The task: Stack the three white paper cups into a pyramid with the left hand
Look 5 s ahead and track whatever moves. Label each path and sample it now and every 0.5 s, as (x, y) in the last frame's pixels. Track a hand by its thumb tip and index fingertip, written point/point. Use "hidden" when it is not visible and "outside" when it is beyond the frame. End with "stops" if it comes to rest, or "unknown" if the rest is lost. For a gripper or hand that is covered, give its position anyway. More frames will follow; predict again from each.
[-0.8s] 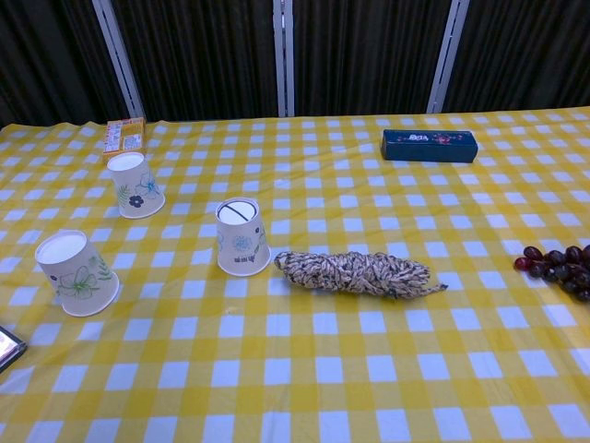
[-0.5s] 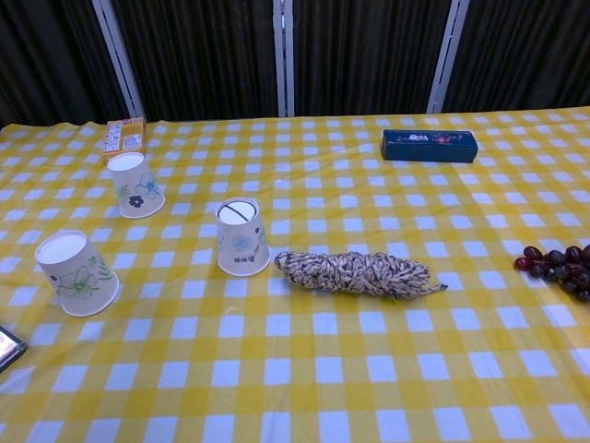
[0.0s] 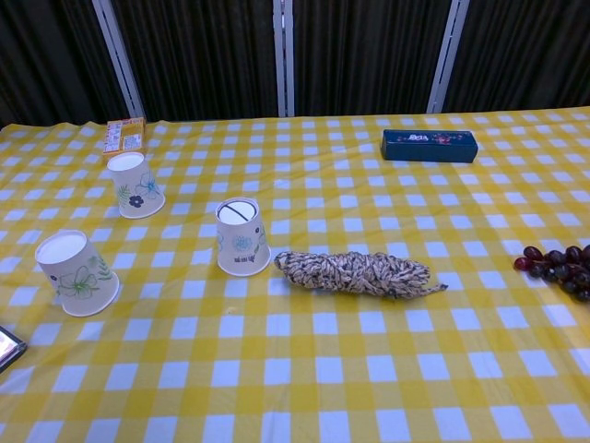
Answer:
white paper cup with green flower: (78, 274) (78, 274) (78, 274) (78, 274) (83, 265) (121, 218) (159, 222) (183, 232) stops
left robot hand: outside outside (45, 285)/(91, 217) (53, 277)/(92, 225) (63, 260)/(96, 222) (103, 212)/(132, 177) (144, 216)/(169, 182) (166, 234)/(192, 182) (149, 235)/(180, 147) (95, 190)/(123, 110) (87, 176)/(114, 122)

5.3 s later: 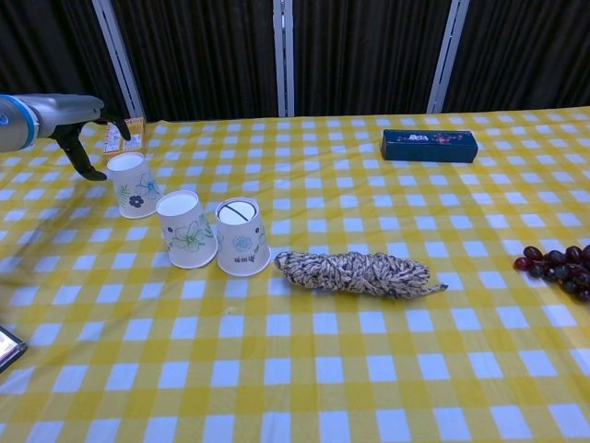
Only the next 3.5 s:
white paper cup with blue and black flowers: (136, 186) (141, 182) (150, 164) (179, 144) (197, 169) (208, 180) stops
left robot hand: (106, 178)/(129, 139) (125, 178)/(145, 149) (130, 159)/(151, 127) (153, 138)/(180, 99) (171, 161)/(204, 126) (187, 173)/(220, 131) (173, 162)/(217, 88) (123, 116)/(161, 24)

